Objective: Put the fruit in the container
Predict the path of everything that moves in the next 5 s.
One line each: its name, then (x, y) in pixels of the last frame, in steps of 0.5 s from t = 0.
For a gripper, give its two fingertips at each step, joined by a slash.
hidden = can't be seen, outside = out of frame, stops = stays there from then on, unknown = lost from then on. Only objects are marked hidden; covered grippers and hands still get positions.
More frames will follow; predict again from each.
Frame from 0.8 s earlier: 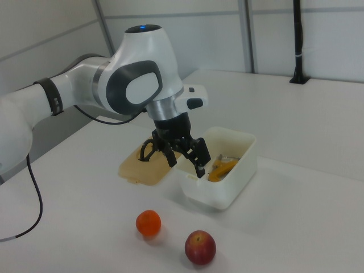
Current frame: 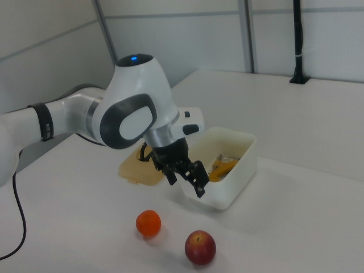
red apple: (200, 247) (200, 247) (200, 248) (199, 248) (197, 207) (201, 185) (209, 178) (214, 175) (213, 177) stops
gripper: (201, 194)/(175, 183) (205, 218)/(179, 207) (212, 237)/(186, 227) (211, 254)/(185, 246) (211, 234)/(187, 227) (202, 167)/(179, 158) (204, 165)/(184, 156) (200, 167)/(178, 158) (157, 196)/(134, 190) (153, 216)/(129, 212) (155, 225)/(131, 223)

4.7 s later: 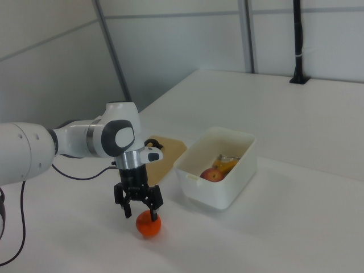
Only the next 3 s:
orange: (148, 223) (149, 221) (150, 219) (162, 204) (177, 186) (190, 173) (194, 179)
gripper: (154, 220)/(130, 217) (158, 227)/(135, 226) (155, 227)/(137, 226) (161, 188)/(143, 186) (189, 161)/(172, 157) (199, 159)/(176, 152) (203, 176)/(179, 168)

